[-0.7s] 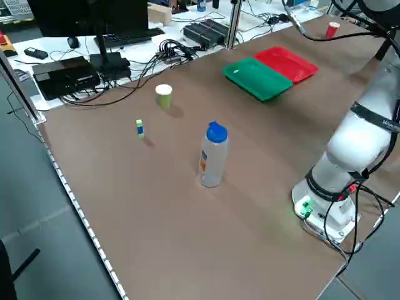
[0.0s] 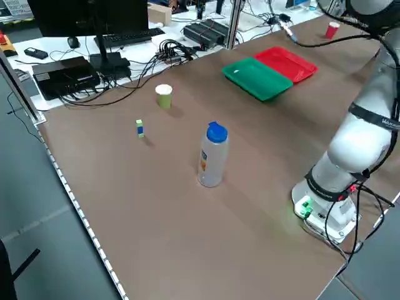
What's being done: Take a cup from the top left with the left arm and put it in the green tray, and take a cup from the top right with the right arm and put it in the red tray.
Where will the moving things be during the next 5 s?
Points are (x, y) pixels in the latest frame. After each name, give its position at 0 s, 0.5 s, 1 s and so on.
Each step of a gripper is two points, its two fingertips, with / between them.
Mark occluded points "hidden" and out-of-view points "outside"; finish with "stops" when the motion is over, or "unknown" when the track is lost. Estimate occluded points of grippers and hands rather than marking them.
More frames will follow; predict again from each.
green paper cup: (164, 96) (164, 96) (164, 96) (164, 96) (164, 94) (163, 93) (170, 90) (202, 81) (234, 72) (259, 66) (256, 74)
left gripper: (199, 19)/(219, 14) (174, 51)/(193, 44) (166, 73)/(183, 67) (164, 90)/(178, 83) (165, 89)/(175, 84) (167, 88)/(172, 85) (174, 86)/(176, 85) (205, 77)/(207, 76) (236, 68)/(239, 67) (261, 62)/(263, 61) (257, 69)/(259, 68)

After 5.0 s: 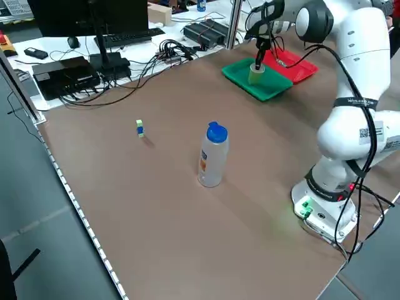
left gripper: (257, 69)/(259, 68) (254, 63)/(267, 57) (249, 54)/(270, 45) (234, 37)/(252, 29) (220, 19)/(235, 13) (223, 8)/(239, 4) (227, 3)/(245, 1) (227, 7)/(245, 2) stops
right gripper: outside outside (289, 50)/(293, 50) (286, 51)/(293, 51) (283, 51)/(294, 53) (291, 30)/(304, 32) (297, 14)/(311, 17) outside outside outside outside

